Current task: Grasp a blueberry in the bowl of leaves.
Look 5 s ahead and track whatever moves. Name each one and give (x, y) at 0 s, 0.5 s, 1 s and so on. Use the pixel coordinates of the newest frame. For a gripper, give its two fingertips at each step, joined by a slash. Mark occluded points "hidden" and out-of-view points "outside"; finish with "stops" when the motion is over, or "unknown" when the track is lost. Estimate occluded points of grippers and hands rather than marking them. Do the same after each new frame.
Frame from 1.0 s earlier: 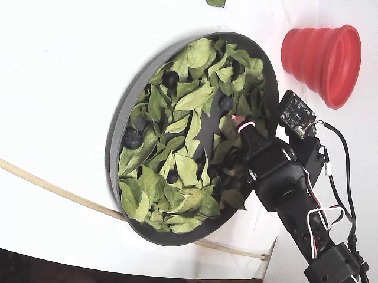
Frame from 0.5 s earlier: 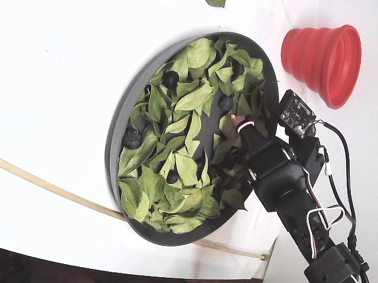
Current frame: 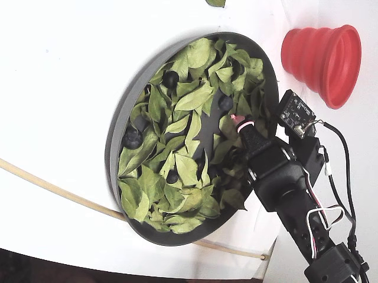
gripper: (247, 132)/(245, 127) (258, 130)/(256, 125) (253, 126)/(251, 121) (252, 120)/(250, 115) (244, 116)/(241, 109) (241, 111)/(239, 104) (240, 106)/(237, 99) (234, 106)/(231, 98) (231, 105)/(228, 98) (231, 107)/(230, 104) (233, 107)/(232, 104)

